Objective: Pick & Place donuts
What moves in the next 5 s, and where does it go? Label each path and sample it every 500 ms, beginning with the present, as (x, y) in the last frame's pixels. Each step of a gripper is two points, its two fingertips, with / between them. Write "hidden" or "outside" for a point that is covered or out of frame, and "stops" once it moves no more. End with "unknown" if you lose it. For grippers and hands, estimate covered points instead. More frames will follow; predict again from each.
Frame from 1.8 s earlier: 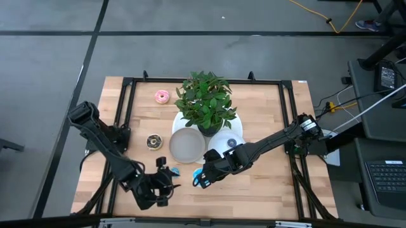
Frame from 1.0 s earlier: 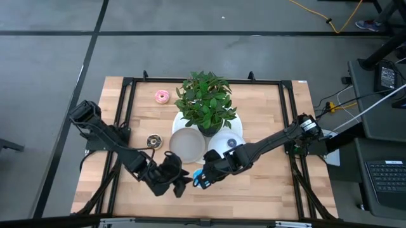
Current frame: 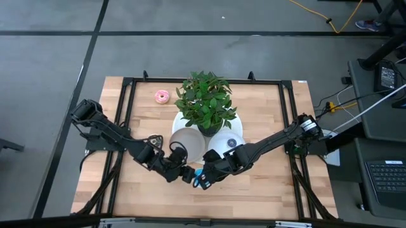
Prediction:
large blue frosted donut: (202, 178) (202, 179) (202, 180) (202, 181) (201, 182) (201, 182) (195, 169) (185, 156) (181, 148) stops
robot's left gripper: (192, 174)/(196, 176) (194, 178)/(199, 180) (196, 179)/(198, 180) (197, 180)/(197, 181) (196, 181)/(196, 181) (196, 182)/(196, 182) (189, 169)/(189, 169) (178, 155)/(178, 155) (174, 147)/(174, 147) (173, 145)/(173, 145) (178, 145)/(178, 145)
robot's right gripper: (207, 178)/(207, 178) (207, 178)/(207, 178) (207, 178)/(207, 178) (207, 178)/(208, 177) (208, 176)/(212, 172) (217, 171)/(222, 163) (229, 170)/(234, 162) (231, 170)/(236, 162) (232, 171)/(237, 163) (234, 178)/(239, 170) (229, 182)/(233, 174)

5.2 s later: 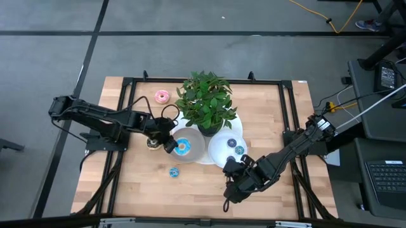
large blue frosted donut: (182, 146) (183, 140) (185, 137) stops
robot's left gripper: (178, 145)/(178, 145) (179, 138)/(179, 138) (182, 136)/(182, 136) (183, 135)/(183, 135) (183, 135)/(184, 136) (181, 132)/(184, 133) (179, 127)/(184, 129) (181, 114)/(186, 114) (177, 102)/(183, 103) (183, 103)/(188, 106) (186, 107)/(190, 110)

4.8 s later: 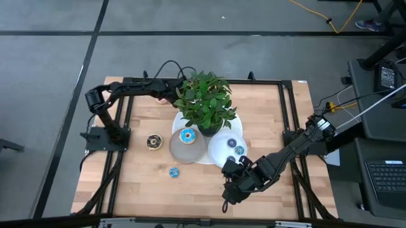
robot's left gripper: (185, 106)/(189, 109) (187, 108)/(191, 112) (188, 109)/(192, 112) (188, 110)/(191, 112) (189, 111)/(190, 112) (190, 110)/(190, 110) (182, 109)/(182, 109) (175, 110)/(175, 111) (168, 118)/(168, 118) (164, 126)/(164, 127) (164, 140)/(164, 140)

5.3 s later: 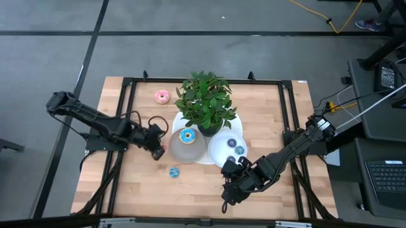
small pinkish-red donut: (162, 148) (171, 157) (181, 167) (191, 172) (201, 174) (206, 172) (206, 173) (205, 176) (204, 179) (205, 180) (209, 181)
robot's left gripper: (163, 148)/(163, 148) (167, 157)/(167, 157) (180, 168)/(180, 168) (189, 172)/(189, 172) (201, 173)/(201, 173) (204, 172)/(204, 172) (203, 174)/(203, 174) (202, 176)/(202, 176) (200, 180)/(200, 180) (202, 179)/(202, 179) (207, 180)/(207, 180)
robot's right gripper: (224, 186)/(228, 178) (224, 186)/(228, 178) (223, 186)/(228, 178) (223, 186)/(227, 178) (223, 186)/(227, 178) (223, 186)/(227, 178) (222, 187)/(227, 178) (213, 186)/(218, 179) (211, 183)/(217, 177) (208, 178)/(214, 174) (214, 181)/(221, 178)

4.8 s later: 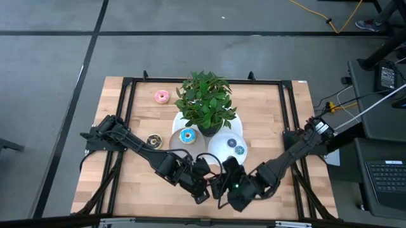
small pinkish-red donut: (207, 181) (210, 182) (211, 182) (211, 183) (211, 185) (212, 184) (215, 182) (217, 180) (219, 173) (222, 165) (226, 157)
robot's left gripper: (206, 180)/(206, 180) (208, 180)/(208, 180) (209, 180)/(209, 180) (210, 180)/(210, 180) (211, 182)/(211, 182) (210, 183)/(210, 184) (208, 179)/(210, 184) (202, 167)/(206, 176) (195, 163)/(199, 173) (192, 161)/(195, 171) (192, 161)/(195, 171)
robot's right gripper: (209, 180)/(216, 176) (216, 180)/(222, 177) (212, 182)/(219, 181) (212, 182)/(218, 181) (212, 183)/(217, 182) (214, 184)/(215, 183) (215, 184)/(215, 184) (221, 178)/(221, 178) (224, 170)/(224, 170) (226, 161)/(226, 161) (231, 156)/(232, 156)

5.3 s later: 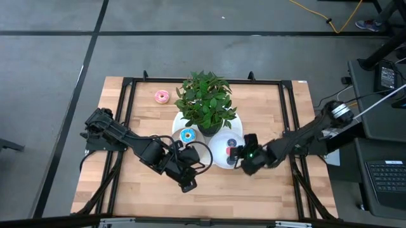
small pinkish-red donut: (230, 151) (228, 143) (222, 139) stops
robot's left gripper: (193, 162)/(197, 172) (194, 163)/(198, 172) (195, 161)/(198, 170) (195, 159)/(199, 168) (195, 159)/(199, 168) (195, 161)/(198, 170) (194, 156)/(198, 166) (184, 139)/(188, 148) (166, 133)/(170, 140) (160, 134)/(164, 141) (158, 138)/(164, 142)
robot's right gripper: (233, 149)/(234, 149) (231, 141)/(231, 141) (224, 137)/(224, 137) (221, 140)/(221, 140) (221, 141)/(223, 140) (221, 137)/(224, 135) (222, 135)/(225, 133) (225, 132)/(228, 131) (228, 138)/(230, 136) (234, 162)/(235, 160) (238, 173)/(238, 169)

